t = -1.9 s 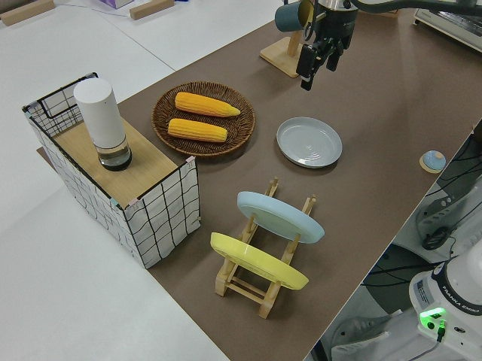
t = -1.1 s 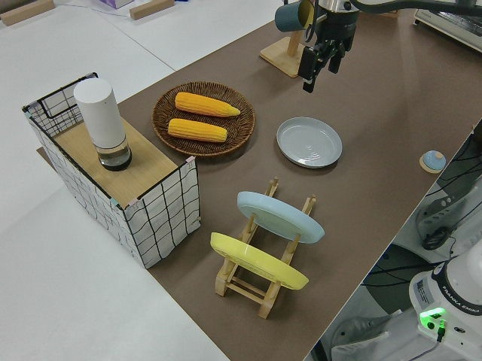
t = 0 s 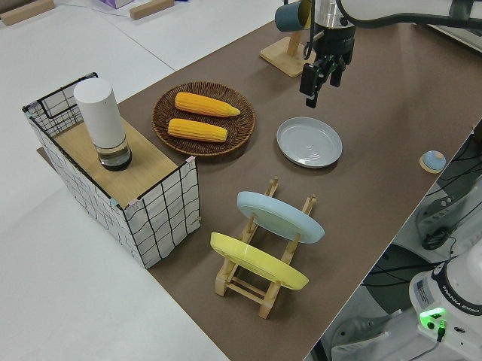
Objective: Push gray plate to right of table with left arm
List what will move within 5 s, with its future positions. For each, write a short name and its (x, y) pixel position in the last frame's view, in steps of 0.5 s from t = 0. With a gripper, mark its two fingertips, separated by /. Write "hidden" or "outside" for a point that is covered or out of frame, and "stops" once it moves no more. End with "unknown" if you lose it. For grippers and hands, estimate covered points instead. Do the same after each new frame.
gray plate: (310, 142) (310, 142) (310, 142) (310, 142) (310, 142) (310, 142) (310, 141) (310, 141) (313, 139) (318, 136) (335, 122)
black robot gripper: (311, 105)/(334, 85) (307, 127)/(329, 106) (304, 146)/(324, 124) (302, 159)/(322, 138) (302, 164)/(319, 146) (302, 165)/(316, 151) (303, 166)/(312, 156) (303, 164)/(309, 158) (306, 161)/(310, 157) (311, 157)/(314, 153) (330, 142)/(334, 138)

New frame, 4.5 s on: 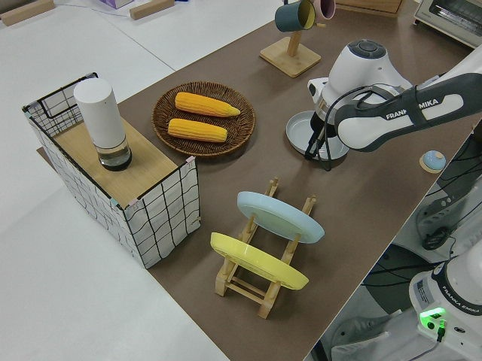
gray plate: (318, 135) (336, 121) (354, 107) (372, 93) (387, 83) (402, 74) (408, 71) stops
black robot gripper: (311, 157)/(315, 153) (332, 141)/(335, 137) (353, 125)/(356, 121) (373, 110)/(376, 106) (389, 101)/(392, 97) (404, 92)/(407, 88) (407, 84)/(412, 79) (403, 77)/(411, 70) (399, 69)/(411, 61) (378, 55)/(391, 44) (354, 39)/(368, 26)

